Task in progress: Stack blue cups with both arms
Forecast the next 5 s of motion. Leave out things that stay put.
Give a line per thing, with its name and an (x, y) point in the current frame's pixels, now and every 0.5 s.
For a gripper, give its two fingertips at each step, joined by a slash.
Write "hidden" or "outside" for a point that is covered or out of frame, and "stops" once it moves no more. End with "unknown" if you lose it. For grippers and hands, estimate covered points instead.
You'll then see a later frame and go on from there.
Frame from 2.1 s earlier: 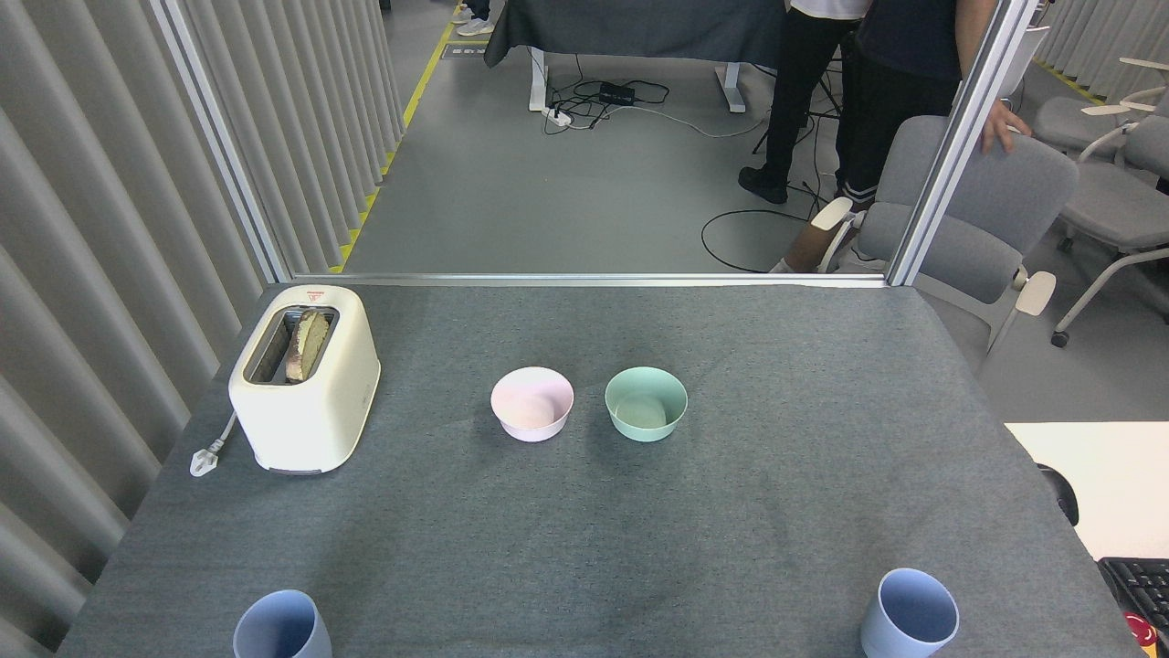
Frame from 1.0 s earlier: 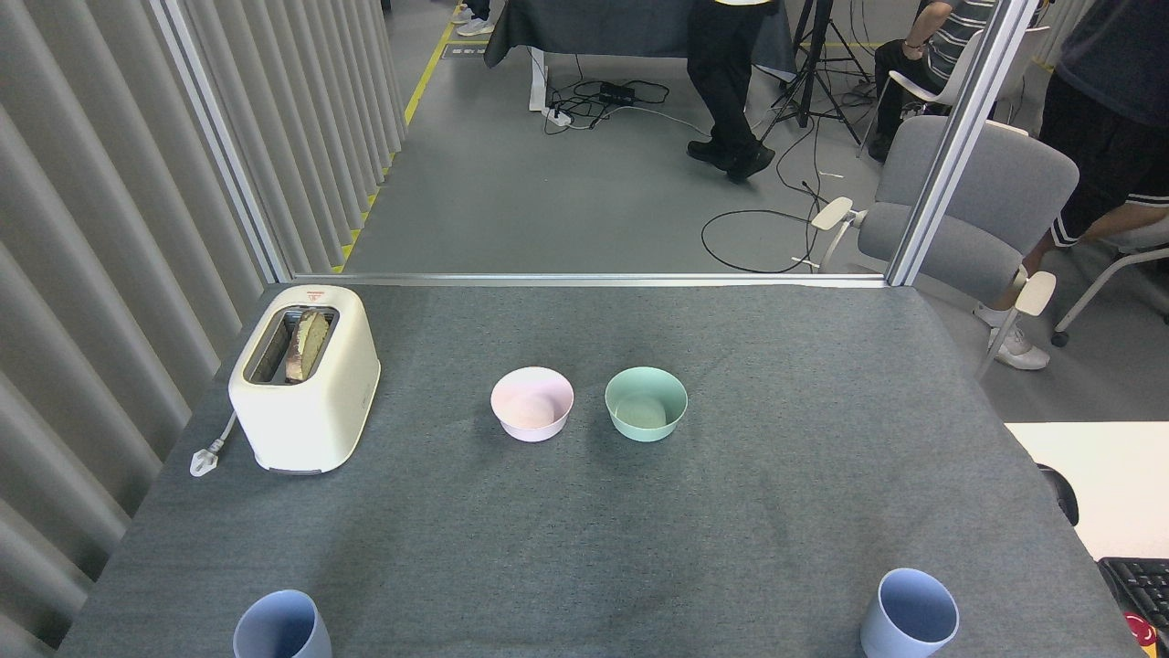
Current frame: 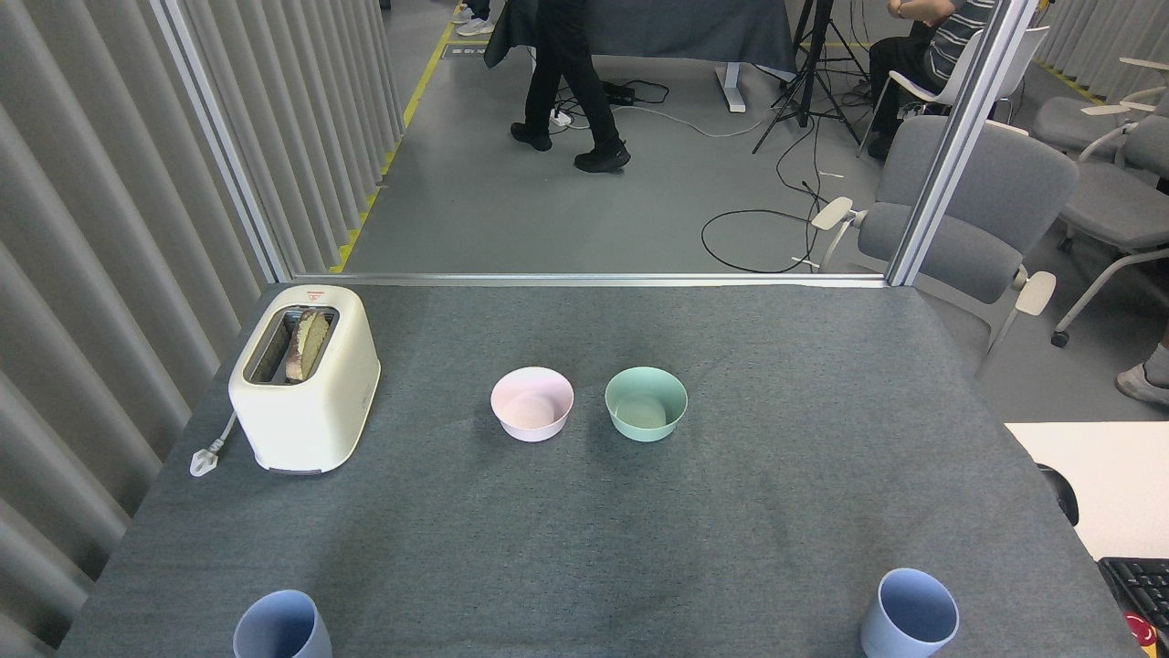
blue cup: (283, 634) (285, 631) (285, 626) (328, 611) (446, 588) (544, 578) (539, 580) stops
left gripper: outside outside (263, 631)/(342, 632) (306, 607)/(377, 611) (419, 585)/(489, 593) (511, 576)/(583, 589) (503, 577)/(579, 594) (499, 579)/(579, 603) outside outside outside

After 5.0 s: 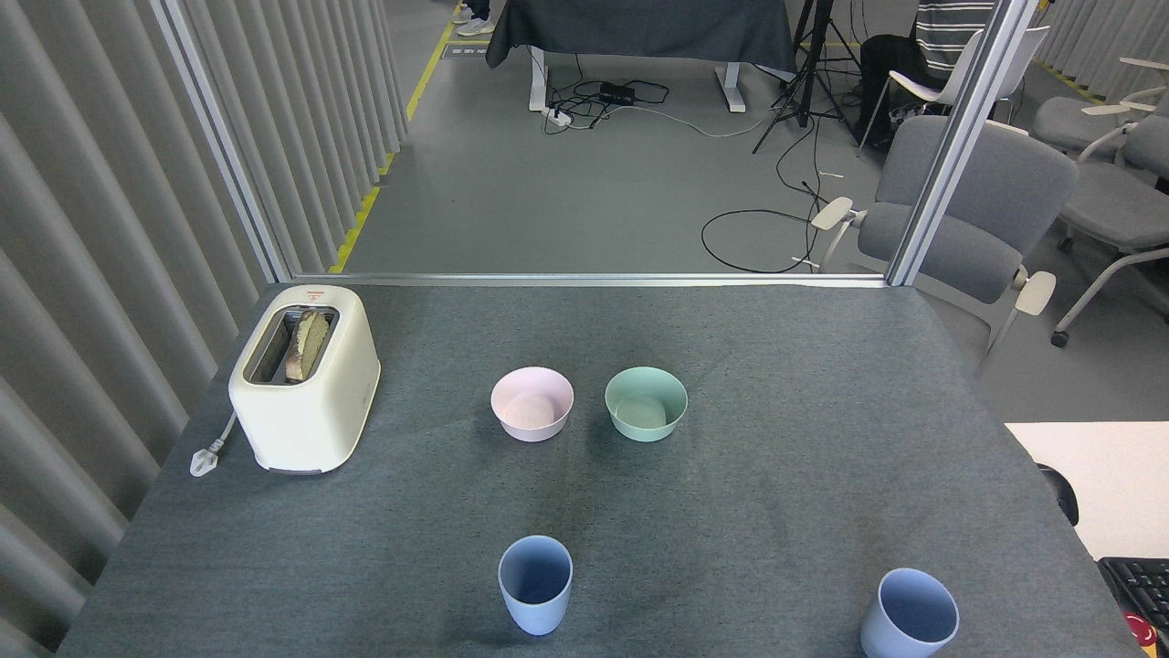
blue cup: (910, 616) (910, 616) (910, 616) (901, 596) (824, 519) (637, 500) (555, 507) (543, 528) (540, 548) (535, 561) (535, 561)
right gripper: outside outside (859, 630)/(946, 632) (853, 598)/(927, 599) (779, 525)/(853, 523) (596, 517)/(673, 504) (515, 528)/(594, 510) (503, 550)/(583, 530) (502, 548)/(585, 520) (549, 538)/(638, 505) (669, 561)/(756, 545)

